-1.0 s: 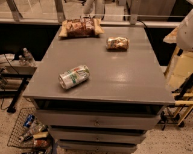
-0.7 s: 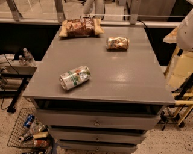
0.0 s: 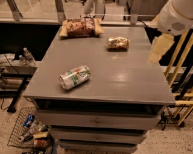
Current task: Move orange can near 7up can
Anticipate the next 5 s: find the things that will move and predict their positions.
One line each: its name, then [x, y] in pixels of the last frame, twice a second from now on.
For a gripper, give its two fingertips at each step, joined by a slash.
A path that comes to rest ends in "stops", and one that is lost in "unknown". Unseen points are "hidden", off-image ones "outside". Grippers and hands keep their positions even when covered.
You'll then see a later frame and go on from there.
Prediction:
orange can: [118, 43] [118, 43] [118, 43] [118, 43] [118, 43] [118, 43] [118, 43] [117, 43] [116, 44] [114, 42] [110, 40]
robot gripper: [150, 64]/[145, 26] [140, 61]/[138, 28] [131, 58]/[130, 30] [124, 56]/[125, 32] [123, 55]/[124, 32] [121, 54]/[123, 33] [119, 54]/[121, 34] [117, 54]/[120, 36] [117, 51]/[118, 39] [116, 50]/[117, 38] [113, 48]/[115, 37]

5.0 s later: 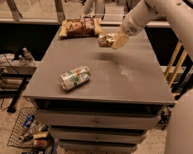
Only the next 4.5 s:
orange can: [110, 40] [108, 47] [103, 50] [97, 51] [90, 54] [89, 57] [88, 57] [89, 57] [90, 60] [90, 62]
robot gripper: [113, 48]/[115, 37] [111, 55]/[113, 43] [107, 58]/[108, 45] [101, 59]/[102, 47] [95, 61]/[96, 49] [93, 64]/[94, 52] [93, 65]/[94, 52] [93, 66]/[94, 50] [95, 71]/[95, 46] [95, 71]/[95, 46]

